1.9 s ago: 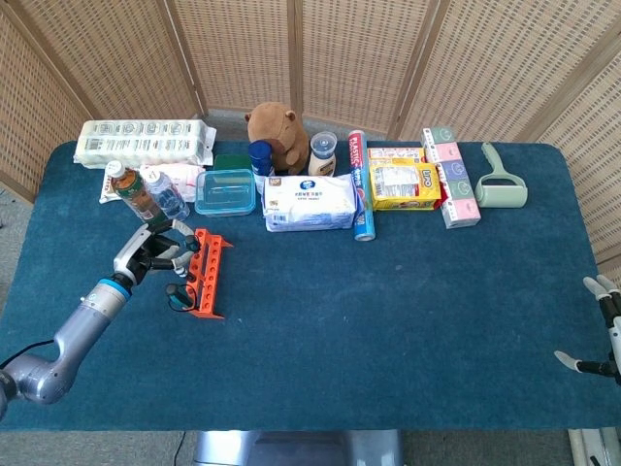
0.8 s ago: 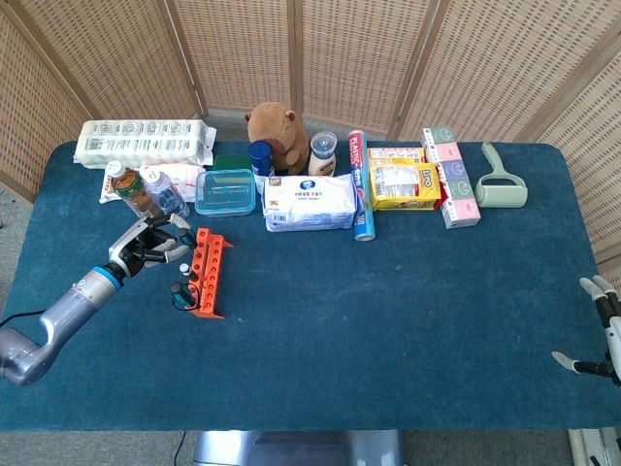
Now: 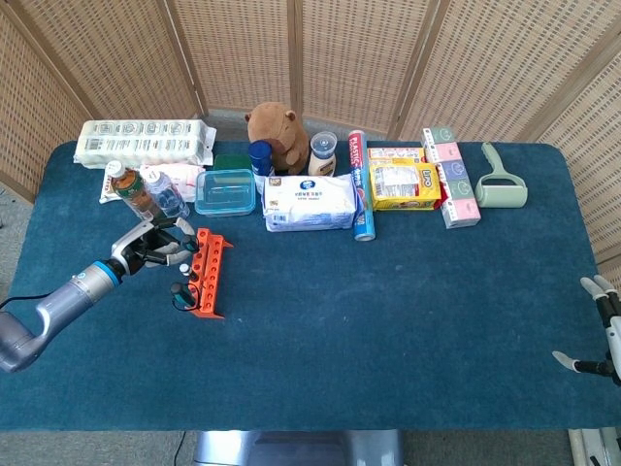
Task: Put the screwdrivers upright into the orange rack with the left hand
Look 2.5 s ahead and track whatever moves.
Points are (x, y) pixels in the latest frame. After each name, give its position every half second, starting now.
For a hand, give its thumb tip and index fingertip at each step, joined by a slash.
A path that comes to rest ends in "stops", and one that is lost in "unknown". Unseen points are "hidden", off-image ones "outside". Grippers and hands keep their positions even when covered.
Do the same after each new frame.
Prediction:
left robot hand: (190, 252)/(192, 234) (186, 249)/(192, 228) (186, 249)/(193, 221) (174, 255)/(180, 199) (156, 266)/(160, 187) (120, 290)/(123, 214)
right robot hand: (553, 352)/(581, 280) (552, 352)/(580, 280) (552, 352)/(581, 279) (551, 352)/(580, 278) (552, 351)/(582, 276) (560, 346)/(595, 271)

